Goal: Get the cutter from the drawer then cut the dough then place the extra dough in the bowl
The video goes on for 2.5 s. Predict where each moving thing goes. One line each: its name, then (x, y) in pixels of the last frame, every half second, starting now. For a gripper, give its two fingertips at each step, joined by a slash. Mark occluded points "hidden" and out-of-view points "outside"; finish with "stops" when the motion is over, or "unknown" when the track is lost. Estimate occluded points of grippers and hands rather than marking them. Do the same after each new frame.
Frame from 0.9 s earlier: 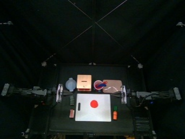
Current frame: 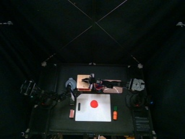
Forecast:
wooden drawer with red front: (84, 86) (84, 86) (84, 86) (84, 86) (84, 89) (84, 92)
left gripper: (82, 93)/(82, 94) (84, 92)/(84, 93) (83, 90)/(85, 92) (83, 91)/(85, 92) (85, 93)/(86, 94) (85, 97)/(86, 98)

